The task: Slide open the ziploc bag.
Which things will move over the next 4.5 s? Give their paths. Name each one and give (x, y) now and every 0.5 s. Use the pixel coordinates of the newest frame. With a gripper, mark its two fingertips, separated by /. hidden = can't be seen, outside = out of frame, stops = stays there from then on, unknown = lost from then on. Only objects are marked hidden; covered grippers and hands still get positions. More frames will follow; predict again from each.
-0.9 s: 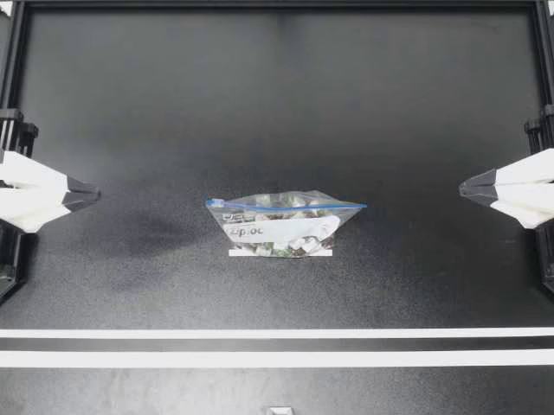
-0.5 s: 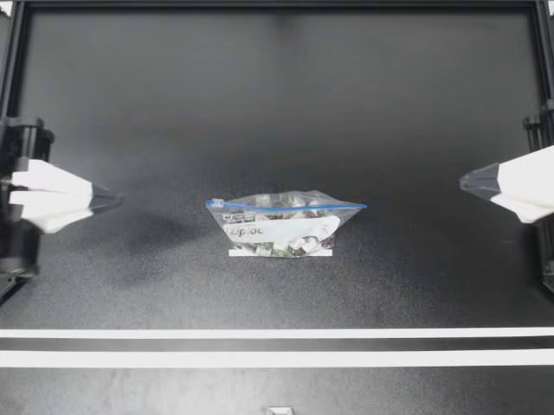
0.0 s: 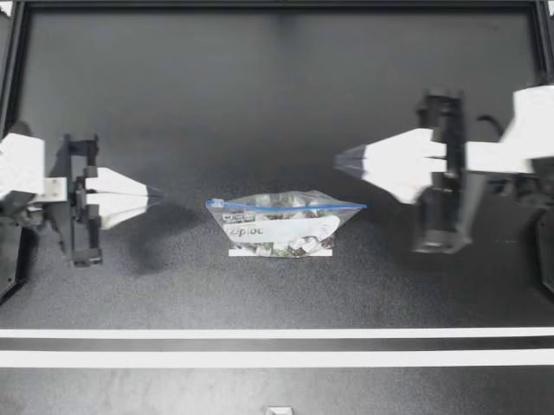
robot's left gripper: (151, 188)/(151, 188) (181, 171)/(185, 214) (198, 172)/(202, 211) (208, 186)/(209, 204) (209, 194)/(209, 197) (209, 194)/(209, 197) (209, 195)/(209, 198) (207, 196)/(207, 199) (205, 197)/(205, 200) (198, 198)/(198, 201)
robot's right gripper: (360, 158)/(360, 158) (262, 195)/(266, 146) (221, 211)/(224, 163) (225, 216)/(227, 169) (225, 220)/(228, 174) (227, 216)/(229, 179) (239, 202)/(239, 195) (267, 201)/(267, 194) (314, 202)/(314, 195) (358, 201)/(357, 194)

